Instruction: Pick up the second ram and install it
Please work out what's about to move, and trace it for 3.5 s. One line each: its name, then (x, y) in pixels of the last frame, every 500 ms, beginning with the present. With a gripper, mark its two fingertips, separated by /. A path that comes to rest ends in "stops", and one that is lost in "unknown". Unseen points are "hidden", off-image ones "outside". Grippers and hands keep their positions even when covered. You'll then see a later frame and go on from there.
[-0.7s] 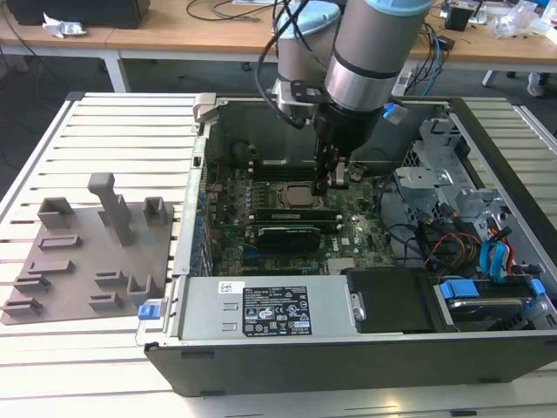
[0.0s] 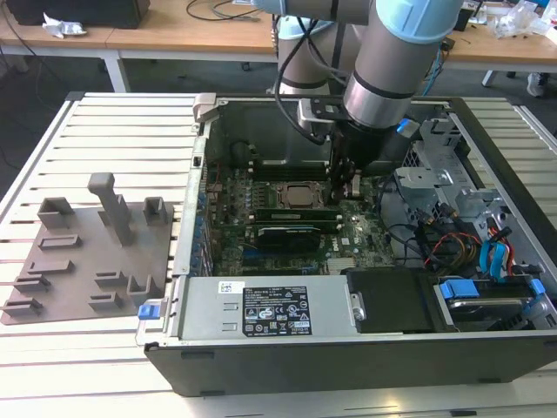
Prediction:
robot gripper: (332, 205)/(332, 200) (334, 209)/(334, 205) (335, 211)/(335, 207) (316, 210)/(316, 205) (295, 209)/(295, 204) (278, 210)/(278, 206) (281, 203)/(281, 198) (291, 192)/(291, 188)

